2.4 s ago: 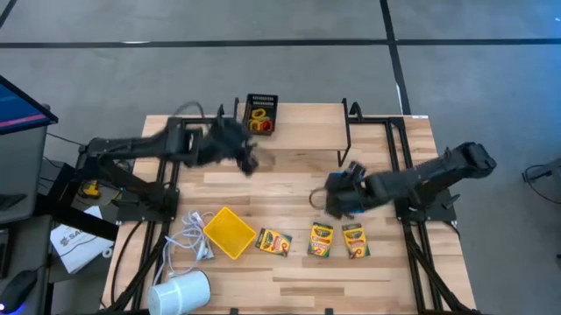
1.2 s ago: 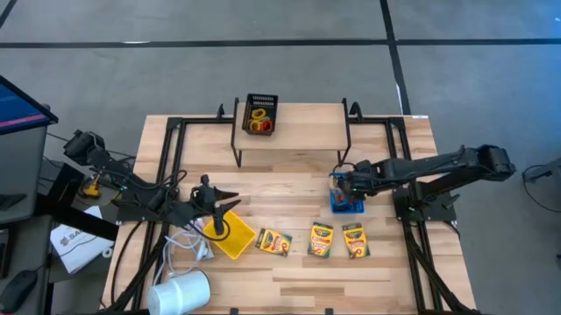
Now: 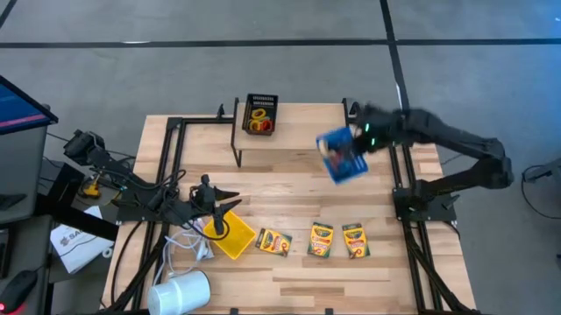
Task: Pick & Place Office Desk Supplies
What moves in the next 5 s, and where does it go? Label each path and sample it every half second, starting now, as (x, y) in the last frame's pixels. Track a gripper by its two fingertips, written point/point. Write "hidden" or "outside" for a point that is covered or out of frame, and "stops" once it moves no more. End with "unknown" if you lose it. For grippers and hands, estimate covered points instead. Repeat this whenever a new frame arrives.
blue plastic basket: (342, 155) (324, 125) (326, 120) (331, 119) stops
robot's left gripper: (240, 193)/(242, 199) (240, 193)/(242, 199) (240, 196)/(242, 201) (240, 195)/(242, 201) (240, 196)/(241, 201) (248, 219)/(248, 226) (284, 239)/(283, 245) (299, 223)/(300, 228) (303, 233)/(303, 237) (306, 226)/(308, 234) (308, 226)/(311, 234)
robot's right gripper: (350, 147)/(350, 147) (334, 116)/(334, 116) (339, 115)/(339, 115) (343, 114)/(346, 114) (346, 108)/(352, 107) (333, 162)/(336, 157) (326, 240)/(328, 234) (356, 241)/(360, 236) (336, 248)/(339, 244) (338, 244)/(341, 240) (331, 242)/(334, 239)

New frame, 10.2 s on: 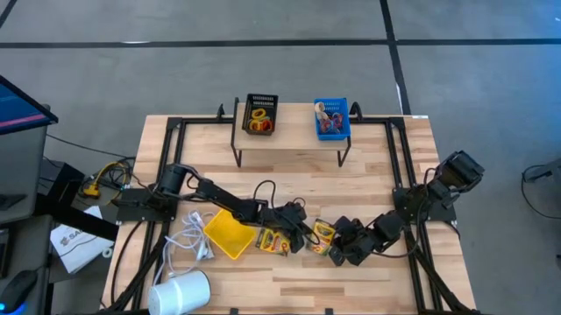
yellow crayon box: (322, 237) (321, 234) (322, 231) (320, 228) (315, 224) (307, 218) (305, 216) (303, 214) (298, 215) (291, 217) (283, 219)
robot's left gripper: (312, 234)/(312, 234) (312, 232)/(312, 232) (314, 227)/(314, 227) (314, 225)/(314, 225) (310, 219)/(310, 219) (303, 212)/(303, 212) (301, 212)/(301, 212) (296, 208)/(296, 208) (293, 208)/(293, 208) (289, 207)/(289, 207) (283, 208)/(283, 208)
robot's right gripper: (328, 241)/(328, 241) (329, 236)/(329, 236) (327, 235)/(327, 235) (326, 232)/(326, 232) (321, 226)/(321, 226) (312, 221)/(312, 221) (307, 219)/(307, 219) (305, 217)/(305, 217) (300, 217)/(300, 217) (297, 215)/(297, 215) (291, 216)/(291, 216)

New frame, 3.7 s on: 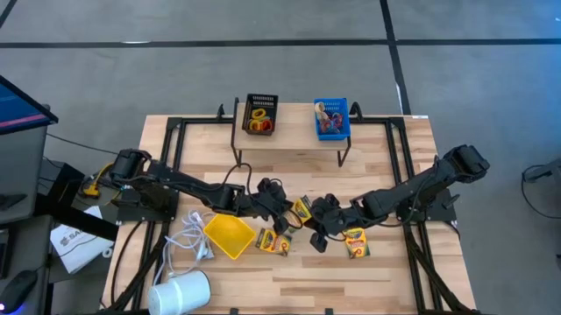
yellow crayon box: (302, 214) (295, 216) (288, 218) (280, 220) (268, 218) (261, 216) (254, 218) (246, 219) (239, 221) (236, 227) (235, 230)
robot's left gripper: (295, 209)/(295, 209) (291, 208)/(291, 208) (286, 207)/(286, 207) (279, 210)/(279, 210) (262, 212)/(262, 212) (255, 212)/(255, 212) (246, 216)/(246, 216) (241, 220)/(241, 220) (239, 225)/(239, 225) (236, 231)/(236, 231) (227, 235)/(227, 235)
robot's right gripper: (302, 218)/(302, 218) (298, 217)/(298, 217) (296, 215)/(296, 215) (282, 220)/(282, 220) (271, 222)/(271, 222) (264, 220)/(264, 220) (256, 224)/(256, 224) (252, 222)/(252, 222) (247, 218)/(247, 218) (246, 224)/(246, 224) (244, 229)/(244, 229)

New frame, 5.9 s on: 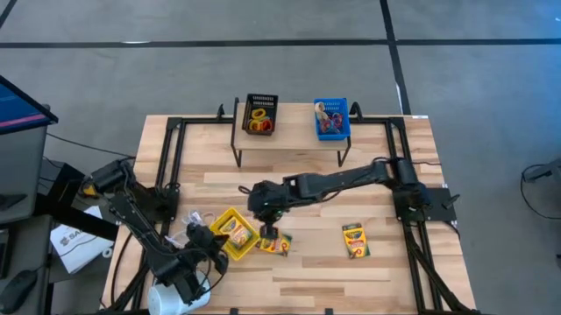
yellow crayon box: (356, 241) (356, 241) (356, 241) (356, 241) (356, 241) (354, 240) (353, 240) (349, 239) (341, 237) (336, 239) (335, 240)
robot's left gripper: (230, 235)/(230, 235) (275, 234)/(275, 234) (299, 216)/(299, 217) (325, 209)/(326, 218) (337, 218)/(338, 225) (339, 215)/(341, 221) (337, 222)/(338, 227) (335, 224)/(336, 230) (327, 217)/(327, 222) (326, 221)/(326, 226) (325, 223)/(326, 229)
robot's right gripper: (255, 220)/(255, 220) (316, 226)/(316, 226) (347, 231)/(349, 227) (356, 233)/(362, 226) (364, 241)/(371, 235) (362, 248)/(368, 242) (362, 249)/(368, 243) (355, 246)/(361, 240) (345, 244)/(351, 237) (342, 243)/(347, 237) (339, 243)/(344, 236)

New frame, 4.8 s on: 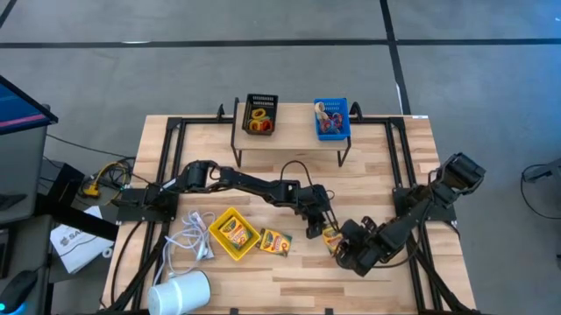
robot's left gripper: (325, 222)/(326, 227) (323, 224)/(324, 230) (322, 226)/(323, 231) (322, 229)/(322, 229) (323, 233)/(323, 233) (323, 230)/(323, 235) (323, 229)/(323, 235) (323, 231)/(323, 237) (324, 233)/(324, 239) stops
robot's right gripper: (339, 243)/(344, 236) (339, 243)/(343, 236) (338, 243)/(343, 236) (337, 244)/(342, 237) (340, 247)/(343, 241) (338, 261)/(342, 254) (339, 271)/(343, 265) (339, 270)/(344, 264) (337, 266)/(342, 260) (336, 263)/(341, 257) (336, 260)/(341, 254)

